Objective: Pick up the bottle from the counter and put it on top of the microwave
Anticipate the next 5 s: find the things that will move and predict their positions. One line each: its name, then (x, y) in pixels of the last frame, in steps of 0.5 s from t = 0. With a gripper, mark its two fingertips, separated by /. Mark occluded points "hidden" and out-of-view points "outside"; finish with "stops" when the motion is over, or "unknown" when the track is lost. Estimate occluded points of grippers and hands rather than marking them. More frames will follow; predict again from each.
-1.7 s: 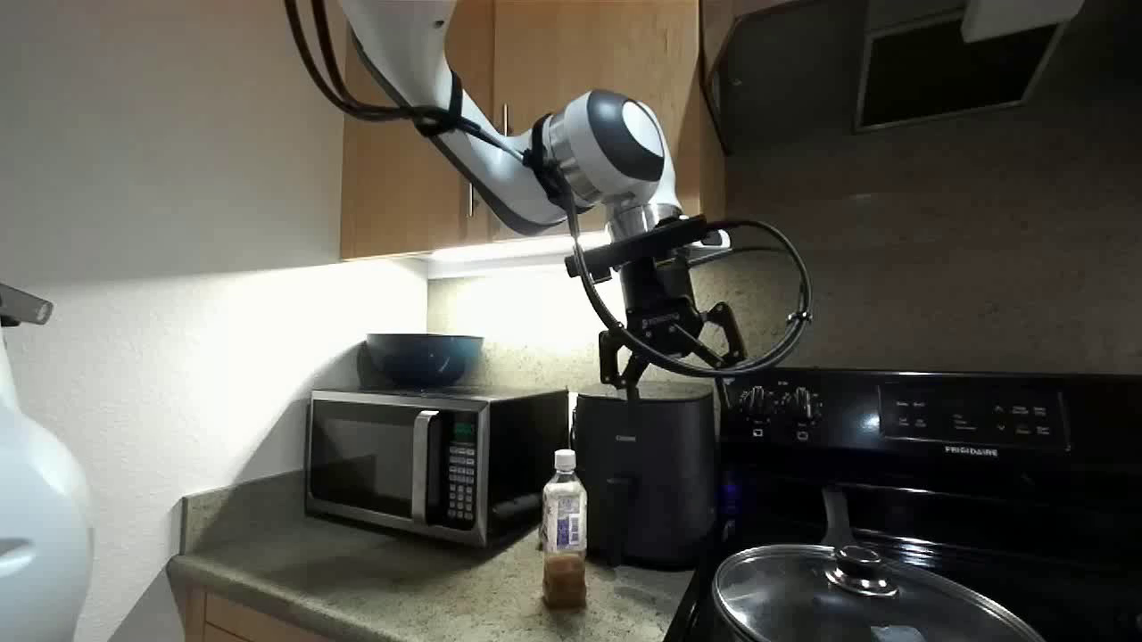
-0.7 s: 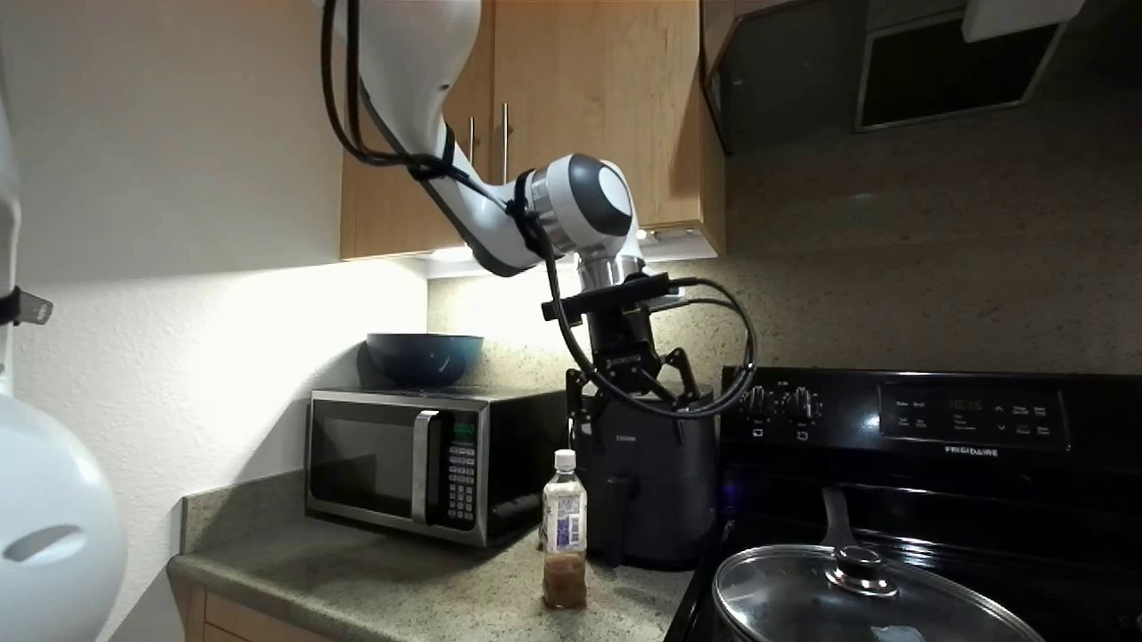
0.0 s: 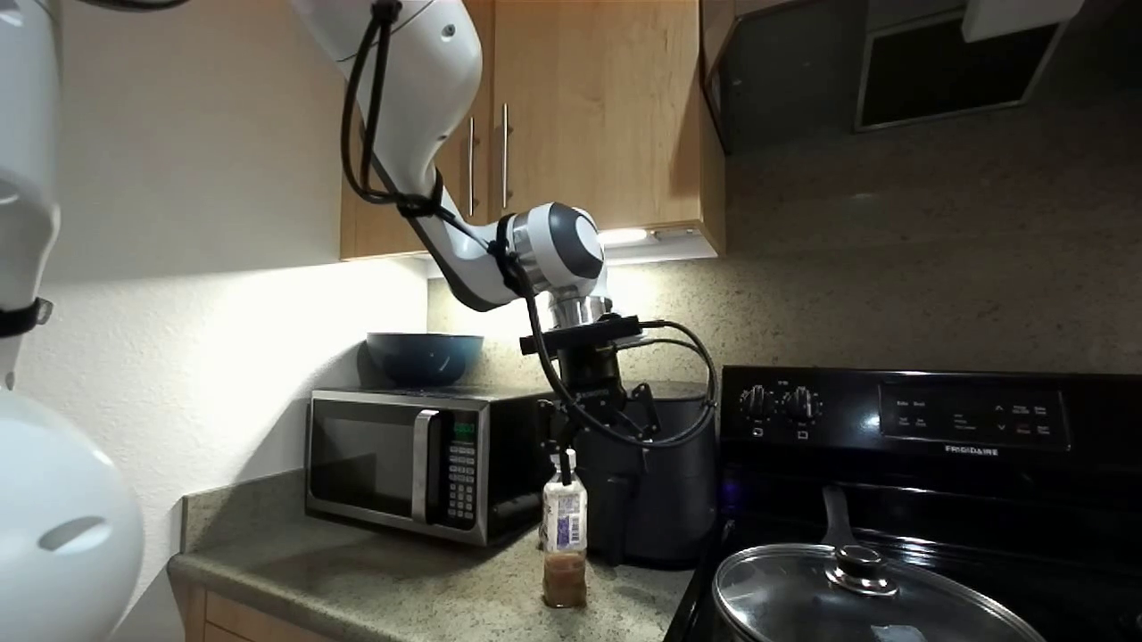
plastic bottle with brown drink: (564, 533) (564, 533) (564, 533) (564, 533) (564, 533) (564, 533) (564, 533) (565, 533) (566, 531) (557, 517) (540, 489)
gripper: (644, 475)/(573, 486) (619, 480)/(552, 488) (606, 488)/(542, 493) (592, 492)/(529, 496) (580, 495)/(520, 493) (582, 493)/(524, 492) (587, 486)/(529, 486) (587, 485)/(539, 485) (580, 486)/(554, 486) (579, 485)/(554, 485) (554, 442)/(528, 442)

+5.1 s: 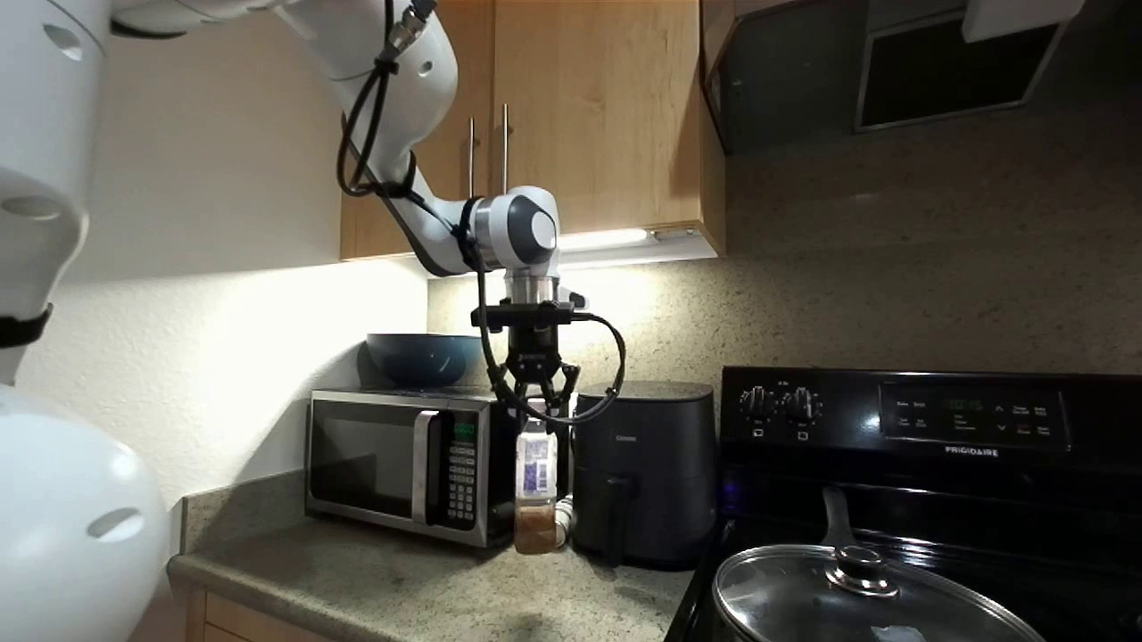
plastic bottle with brown drink: (535, 480) (513, 466) (505, 424) (494, 391) (486, 383) (479, 468) (473, 539) stops
gripper: (549, 433)/(523, 433) (532, 420)/(506, 417) (530, 398)/(505, 397) (498, 347)/(475, 350) (495, 348)/(472, 351) (476, 280)/(454, 285) (465, 249)/(439, 257) (475, 257)/(434, 270) (500, 314)/(450, 325) (522, 345)/(472, 353) (517, 388)/(465, 392)

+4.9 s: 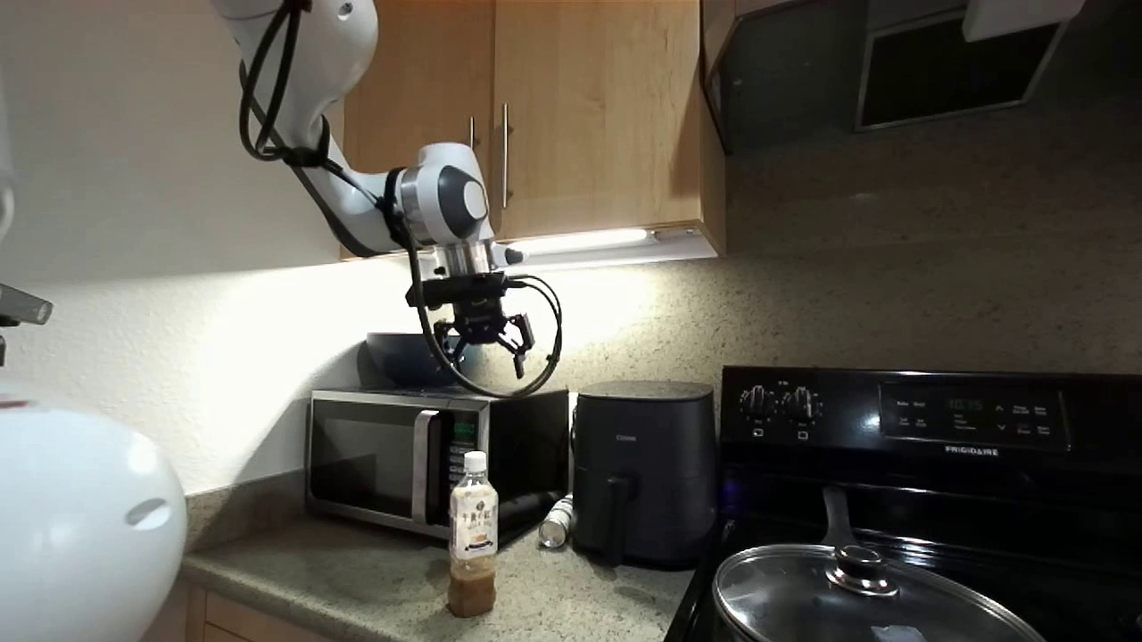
gripper: (519, 376)/(468, 381) (515, 462)/(462, 460) (514, 466)/(461, 464) (502, 487)/(448, 486) (497, 494)/(459, 495) (503, 492)/(454, 493) (516, 496)/(453, 499) (522, 500)/(460, 504) (504, 492)/(445, 498) (500, 499)/(453, 503) (493, 503)/(461, 504)

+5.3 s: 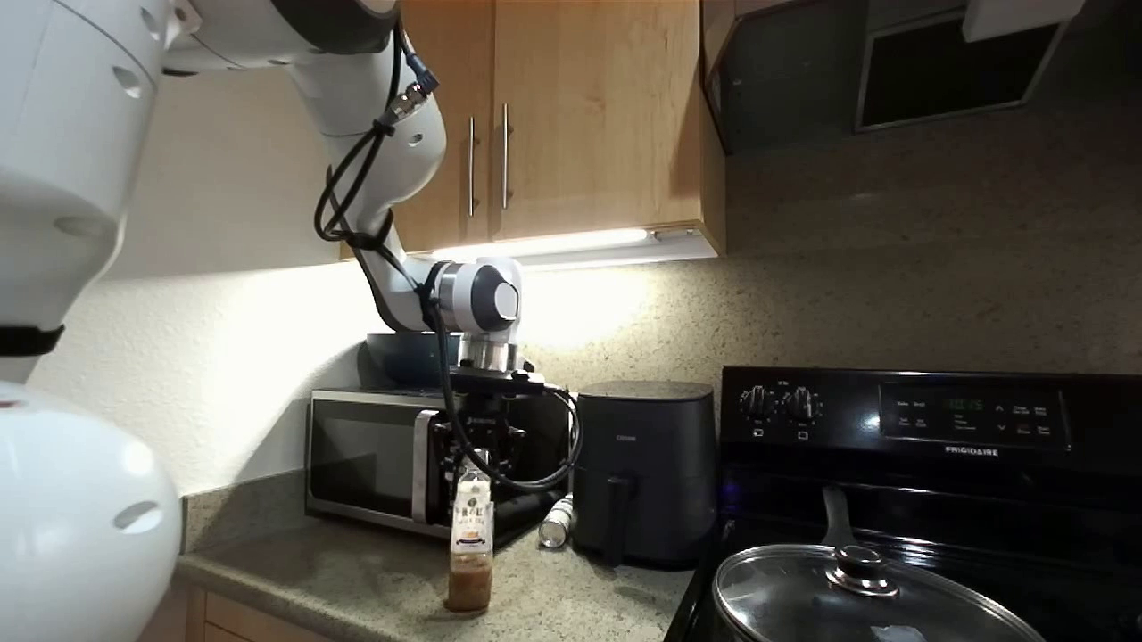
plastic bottle with brown drink: (471, 537) (441, 491) (441, 485) (446, 400) (451, 355) (454, 352) (457, 349) (462, 348) (467, 349) (476, 350) (483, 351)
gripper: (490, 500)/(457, 499) (448, 448)/(416, 448) (451, 454)/(420, 453) (454, 368)/(426, 373) (458, 323)/(432, 328) (463, 306)/(438, 311) (459, 304)/(434, 308) (478, 317)/(455, 316) (480, 318)/(457, 316) (486, 318)/(463, 317) (495, 319)/(473, 319)

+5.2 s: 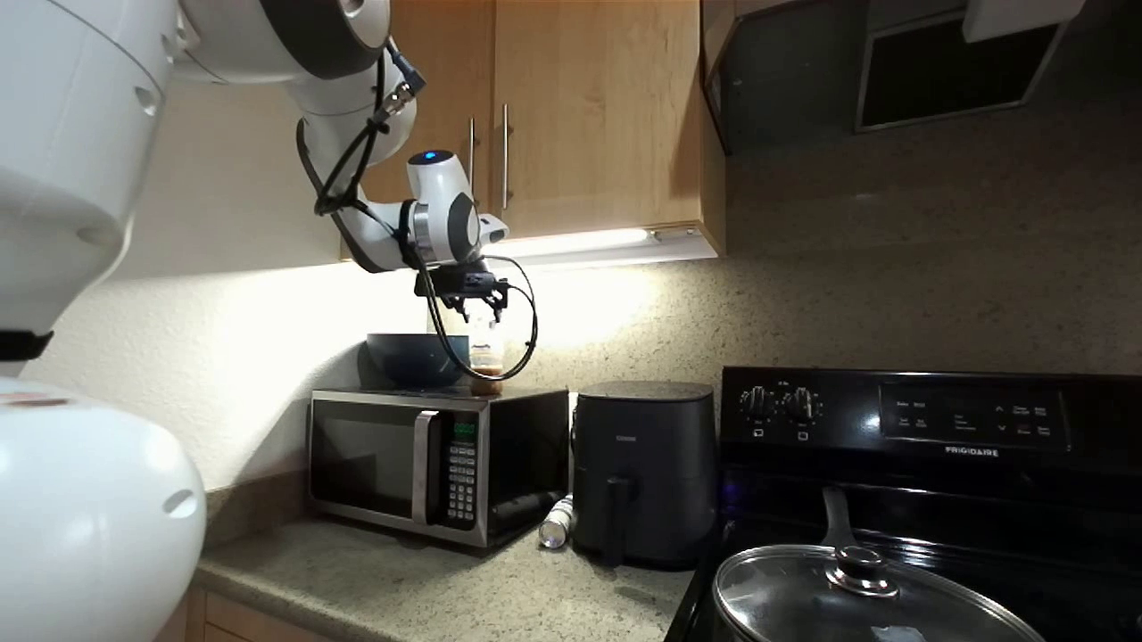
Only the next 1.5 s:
gripper: (497, 320)/(470, 320) (488, 369)/(444, 371) (475, 377)/(429, 384) (465, 370)/(417, 380)

